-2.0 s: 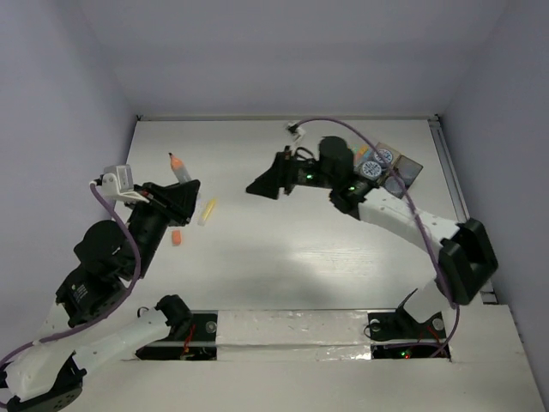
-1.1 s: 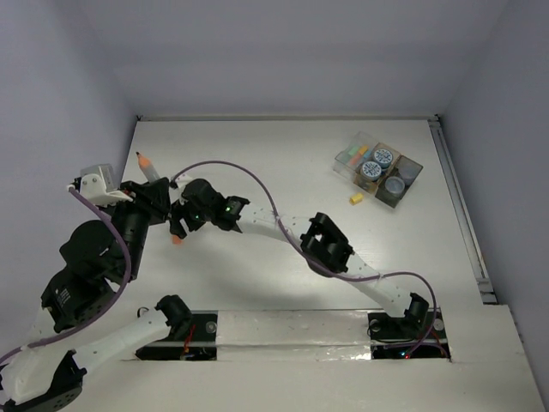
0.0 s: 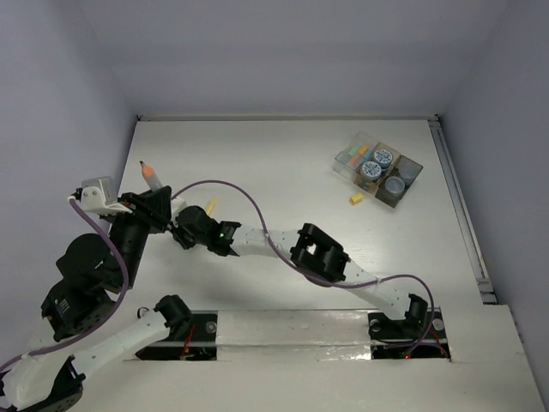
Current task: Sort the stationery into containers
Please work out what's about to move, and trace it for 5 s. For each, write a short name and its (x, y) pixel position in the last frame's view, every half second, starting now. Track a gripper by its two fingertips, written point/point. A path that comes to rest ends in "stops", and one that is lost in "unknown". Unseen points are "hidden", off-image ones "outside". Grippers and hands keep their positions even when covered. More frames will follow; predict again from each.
orange highlighter: (154, 181) (199, 185) (239, 188) (246, 188) (241, 189) stops
orange cap: hidden hidden hidden (276, 236) (279, 236) (282, 235) (283, 227) stops
robot's left gripper: (164, 186)/(169, 185) (207, 190)/(211, 190) (255, 195)/(259, 197) (251, 195)/(254, 197) (242, 196)/(246, 198) stops
robot's right gripper: (175, 236)/(180, 231) (216, 212)/(221, 207) (265, 234)/(270, 229) (270, 233)/(279, 225) (272, 236)/(291, 222) (279, 237)/(297, 225) (282, 227)/(299, 216) (285, 227)/(303, 216) (289, 226)/(307, 215) (291, 220)/(309, 211) (295, 217)/(310, 209)

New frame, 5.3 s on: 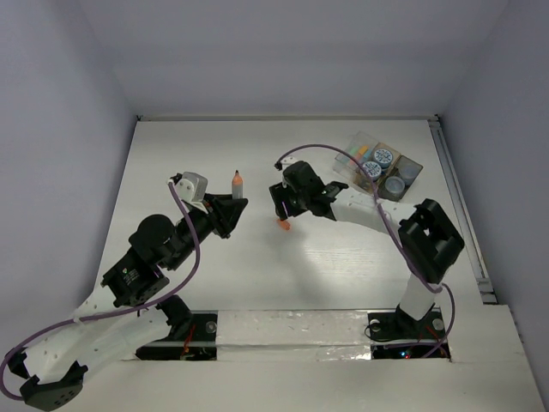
orange highlighter: (237, 190) (236, 190) (235, 189) (241, 190) (263, 208) (280, 215) (285, 207) (288, 205) (288, 205) (287, 202) (286, 198)
orange cap: (283, 224) (285, 224) (287, 223) (287, 219) (290, 194) (287, 180) (286, 183) (289, 183) (290, 185) (289, 187) (287, 188)
robot's left gripper: (243, 196)/(247, 198) (242, 196)/(246, 198) (241, 196)/(245, 198) (244, 196)/(248, 198) (271, 226)/(274, 227) (282, 223)/(285, 225) (288, 211)/(291, 212) (289, 213)/(293, 215) (290, 213)/(293, 214) (288, 209)/(291, 210) (288, 206)/(292, 207)
robot's right gripper: (278, 212)/(294, 204) (276, 225)/(291, 218) (279, 222)/(289, 216) (281, 221)/(287, 217) (289, 180)/(296, 178) (281, 166)/(287, 166) (282, 172)/(289, 172) (285, 171)/(292, 170) (287, 171)/(293, 170) (285, 175)/(292, 175) (282, 175)/(289, 175)

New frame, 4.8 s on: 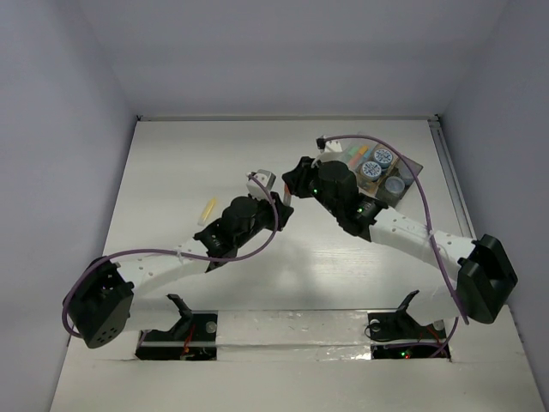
orange highlighter: (287, 199) (285, 197) (286, 196) (285, 194) (289, 189) (307, 170) (325, 166) (343, 163) (356, 160) stops
orange cap: (287, 189) (286, 187) (287, 187) (286, 186) (291, 179) (312, 155) (330, 154) (349, 153) (364, 152) stops
robot's left gripper: (289, 206)/(292, 207) (286, 203)/(290, 204) (287, 205)/(291, 206) (286, 202)/(289, 203) (286, 199)/(289, 201) (260, 210)/(277, 216) (254, 218)/(271, 223) (250, 216)/(268, 218) (213, 206)/(235, 201) (195, 209)/(219, 201) (200, 213)/(218, 208)
robot's right gripper: (282, 176)/(289, 175) (282, 175)/(288, 175) (281, 179)/(287, 178) (281, 179)/(287, 178) (283, 171)/(289, 171) (330, 131)/(336, 134) (368, 124)/(374, 127) (361, 130)/(374, 137) (345, 131)/(366, 139) (323, 133)/(342, 135) (321, 135)/(340, 136)

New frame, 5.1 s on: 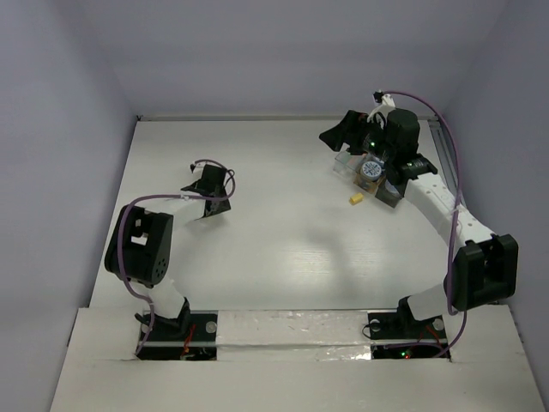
yellow highlighter: hidden hidden hidden (264, 197) (264, 196) (270, 192) (280, 187) (279, 189) (277, 191) (273, 194) (258, 196)
robot's left gripper: (203, 212)/(219, 208) (213, 208)/(218, 207) (244, 204)/(249, 204) (262, 198)/(267, 198) (262, 196)/(267, 196) (262, 195)/(273, 197) (267, 199)/(278, 202) (282, 201)/(285, 202) (283, 203)/(285, 204) (284, 201)/(285, 202) (264, 201)/(266, 201)
robot's right gripper: (321, 135)/(340, 136) (318, 137)/(337, 137) (276, 168)/(295, 167) (262, 177)/(280, 175) (260, 188)/(266, 187) (265, 183)/(268, 183) (274, 174)/(275, 173) (272, 178)/(273, 178) (269, 182)/(269, 182) (266, 184)/(267, 183) (291, 177)/(300, 175)

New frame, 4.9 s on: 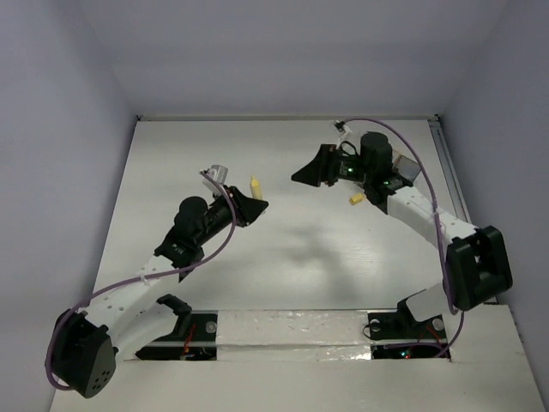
yellow highlighter: (256, 194) (266, 206) (272, 212) (273, 214) (274, 214) (273, 213) (272, 214) (277, 217) (278, 218) (273, 212) (272, 211)
yellow cap: (356, 198) (356, 198) (356, 198) (355, 199) (335, 204) (326, 210) (323, 207) (312, 197) (281, 177) (271, 188) (269, 189)
robot's left gripper: (264, 201)/(266, 201) (271, 216)/(274, 217) (276, 221)/(279, 223) (278, 222)/(281, 224) (279, 222)/(282, 224) (276, 221)/(279, 222) (275, 221)/(278, 223) (281, 226)/(284, 228) (283, 225)/(285, 227) (275, 219)/(278, 220) (272, 217)/(275, 218)
robot's right gripper: (291, 177)/(300, 175) (346, 189)/(358, 193) (350, 199)/(369, 206) (352, 195)/(368, 201) (333, 199)/(339, 200) (321, 207)/(330, 208) (320, 204)/(328, 204) (315, 197)/(322, 196) (273, 167)/(279, 167) (268, 179)/(273, 179) (264, 181)/(270, 181)

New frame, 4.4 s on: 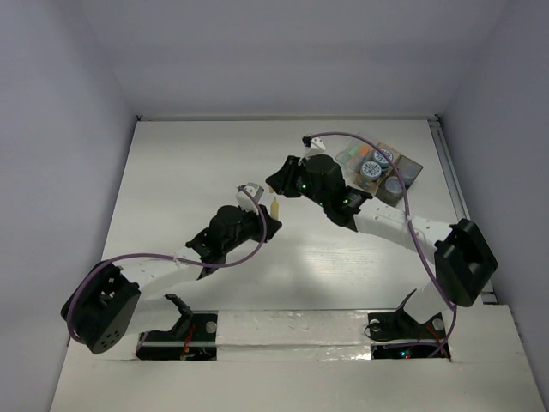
yellow highlighter: (274, 212) (272, 212) (271, 211) (269, 209) (267, 210) (266, 210) (272, 210) (278, 207) (309, 182) (358, 145) (353, 149)
yellow cap: (272, 187) (270, 189) (268, 190) (269, 193) (266, 200) (266, 201) (272, 200) (278, 196) (312, 169) (364, 134) (359, 140)
robot's left gripper: (277, 221)/(280, 222) (272, 217)/(275, 218) (275, 219)/(278, 221) (273, 217)/(276, 218) (270, 217)/(273, 218) (269, 217)/(272, 218) (272, 217)/(275, 217) (277, 219)/(280, 220) (270, 203)/(289, 212) (264, 211)/(286, 223) (261, 211)/(284, 223)
robot's right gripper: (268, 178)/(274, 178) (264, 181)/(270, 181) (264, 181)/(270, 182) (265, 183)/(271, 183) (259, 190)/(266, 189) (260, 192)/(267, 191) (265, 194)/(271, 194) (274, 196)/(279, 197) (312, 155)/(318, 157) (370, 118)/(375, 121) (362, 130)/(369, 135)

